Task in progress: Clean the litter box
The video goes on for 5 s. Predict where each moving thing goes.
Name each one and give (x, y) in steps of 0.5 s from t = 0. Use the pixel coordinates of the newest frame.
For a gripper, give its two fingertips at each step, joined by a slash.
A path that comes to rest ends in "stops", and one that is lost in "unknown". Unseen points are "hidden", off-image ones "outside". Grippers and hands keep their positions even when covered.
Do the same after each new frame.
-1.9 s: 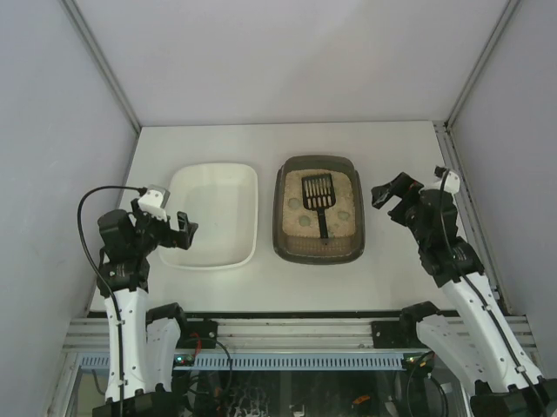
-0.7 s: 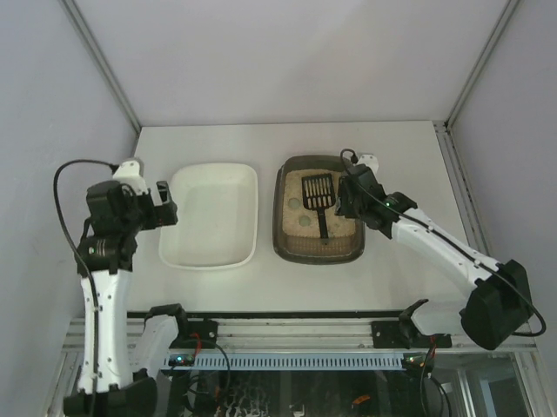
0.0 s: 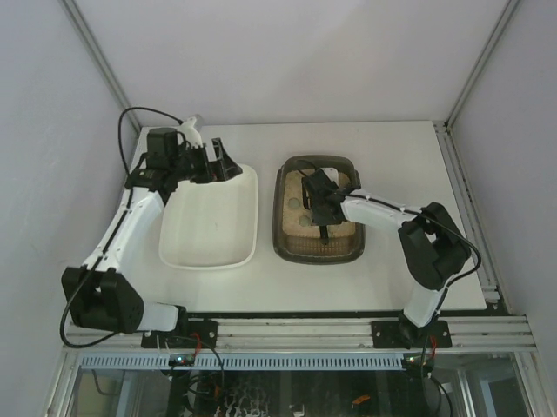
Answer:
black slotted litter scoop: (319, 199) (319, 199) (318, 188) (312, 184) (308, 192) (308, 193) (310, 192) (308, 191) (306, 196) (304, 187) (304, 185)
robot's left gripper: (218, 172)/(241, 169) (229, 165)/(250, 164) (249, 156)/(267, 155) (281, 163)/(295, 162) (290, 180)/(305, 183) (288, 171)/(304, 178) (283, 178)/(300, 186) (297, 179)/(309, 181) (303, 192)/(303, 192) (303, 177)/(303, 177) (304, 175)/(305, 176)
robot's right gripper: (318, 223)/(327, 222) (318, 222)/(323, 221) (319, 206)/(324, 206) (312, 215)/(316, 214) (311, 216)/(316, 215) (313, 219)/(318, 218) (316, 216)/(321, 215) (312, 216)/(317, 214) (307, 223)/(327, 220) (309, 225)/(325, 228) (304, 224)/(305, 224)

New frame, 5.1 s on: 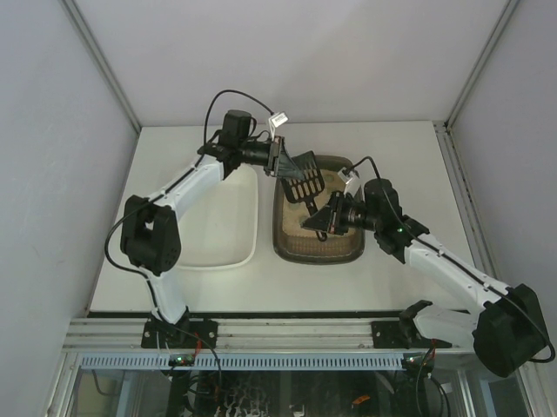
black slotted litter scoop: (305, 185) (330, 212) (331, 218) (324, 209) (317, 205) (312, 203) (305, 204) (307, 208) (316, 215) (315, 206) (319, 198)
grey-green litter clump: (294, 203) (294, 203) (294, 203) (294, 203) (294, 203) (293, 204) (291, 206) (296, 209) (306, 215) (308, 202) (312, 193)
robot's left gripper: (304, 177)/(305, 177) (269, 170)/(289, 174) (257, 201)/(282, 194) (269, 209)/(293, 200) (270, 207)/(294, 198) (270, 209)/(294, 200) (271, 205)/(293, 197) (255, 186)/(277, 179) (230, 186)/(253, 180) (195, 186)/(218, 177) (190, 192)/(213, 183)
robot's right gripper: (304, 224)/(305, 224) (328, 235)/(329, 236) (326, 248)/(328, 249) (323, 239)/(324, 239) (318, 234)/(319, 234) (308, 232)/(309, 232) (296, 231)/(297, 231) (302, 239)/(303, 239) (309, 248)/(310, 248) (303, 238)/(304, 238) (308, 229)/(308, 229)

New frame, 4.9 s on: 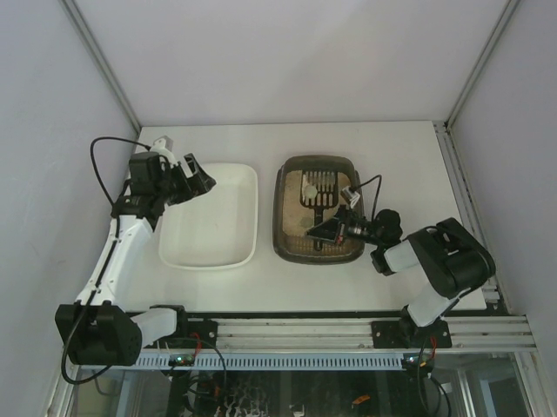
black slotted litter scoop: (319, 198) (323, 199) (320, 199) (324, 201) (314, 202) (263, 173) (238, 218) (266, 197) (304, 209) (331, 218) (328, 217)
grey-green litter clump: (311, 192) (315, 195) (311, 196) (318, 196) (305, 202) (258, 181) hidden (242, 248) stops
robot's left gripper: (190, 190)/(213, 181) (190, 194)/(213, 185) (191, 198)/(214, 189) (192, 198)/(215, 189) (173, 190)/(199, 183) (158, 181)/(179, 172) (141, 191)/(167, 180) (148, 190)/(174, 178) (230, 196)/(257, 195) (257, 200)/(281, 196) (264, 203)/(287, 200)
robot's right gripper: (305, 231)/(305, 232) (307, 234)/(307, 235) (307, 232)/(307, 232) (309, 234)/(309, 234) (301, 236)/(302, 236) (262, 218)/(264, 218) (267, 243)/(268, 242) (282, 230)/(283, 229) (332, 255)/(334, 255) (329, 241)/(330, 241) (327, 243)/(329, 243)

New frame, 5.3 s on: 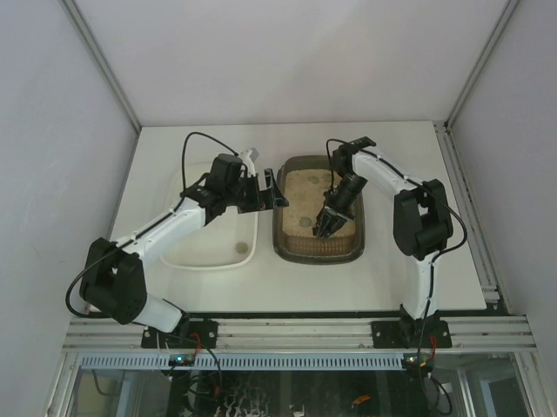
black slotted litter scoop: (326, 216) (313, 215) (311, 217) (315, 217) (321, 215) (328, 213) (334, 205) (337, 195) (323, 203) (320, 196) (318, 197)
grey-green litter clump: (305, 222) (300, 219) (300, 218) (303, 215) (309, 215) (316, 217) (322, 209) (324, 198) (312, 206) (312, 196) (318, 194)
robot's left gripper: (265, 207)/(288, 203) (265, 208)/(288, 205) (260, 212)/(283, 207) (230, 196)/(254, 192) (215, 206)/(240, 203) (206, 216)/(232, 214) stops
robot's right gripper: (320, 241)/(321, 242) (307, 234)/(308, 235) (306, 239)/(307, 240) (308, 239)/(309, 240) (317, 246)/(318, 247) (317, 245)/(317, 245) (314, 238)/(315, 238) (315, 233)/(315, 233) (309, 235)/(309, 235) (308, 221)/(308, 222) (306, 227)/(306, 228)

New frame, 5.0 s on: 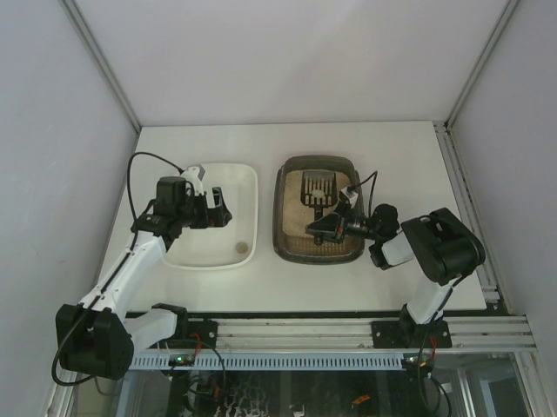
black slotted litter scoop: (319, 197) (317, 196) (282, 206) (246, 217) (233, 218) (275, 186) (311, 181) (313, 181) (305, 179) (300, 176) (299, 177)
grey-green litter clump: (318, 194) (316, 195) hidden hidden hidden (241, 235) (245, 233) stops
robot's left gripper: (203, 217)/(230, 215) (199, 215)/(227, 214) (172, 198)/(195, 193) (148, 207)/(174, 193) (132, 213)/(160, 198) (157, 204)/(187, 197) (237, 193)/(263, 192) (257, 194)/(281, 187) (250, 193)/(274, 188) (250, 199)/(273, 195) (249, 204)/(273, 201)
robot's right gripper: (306, 227)/(306, 227) (304, 227)/(304, 227) (279, 220)/(279, 220) (254, 240)/(255, 239) (266, 242)/(267, 240) (281, 225)/(282, 224) (340, 232)/(341, 232) (332, 226)/(333, 226) (331, 221)/(332, 221) (327, 216)/(329, 216) (320, 222)/(322, 221)

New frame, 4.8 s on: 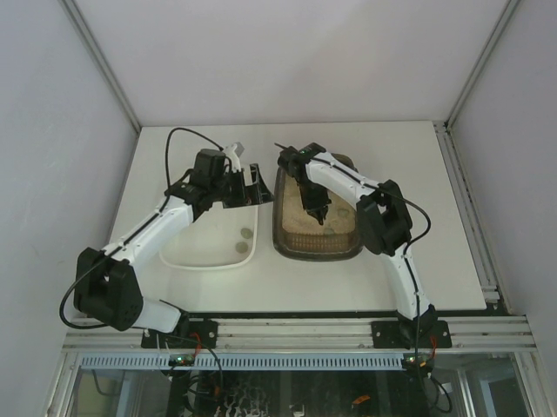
black slotted litter scoop: (298, 176) (301, 180) (304, 183) (304, 180) (305, 177) (315, 185) (313, 194) (318, 204) (316, 200) stops
grey-green litter clump: hidden hidden hidden hidden hidden (305, 186) (302, 190) (307, 196) (305, 193) (303, 193) (304, 199)
robot's left gripper: (250, 201)/(273, 198) (249, 205)/(273, 202) (250, 206)/(273, 203) (251, 208)/(274, 205) (251, 208)/(274, 205) (250, 208)/(273, 204) (249, 210)/(271, 207) (238, 208)/(261, 205) (206, 222)/(232, 229) (196, 228)/(223, 236) (198, 230)/(223, 239)
robot's right gripper: (323, 218)/(325, 218) (323, 227)/(324, 227) (326, 225)/(328, 225) (316, 224)/(317, 224) (307, 223)/(308, 223) (310, 229)/(312, 229) (306, 230)/(307, 230) (308, 240)/(309, 240) (299, 227)/(299, 227) (309, 231)/(309, 231) (305, 231)/(305, 232)

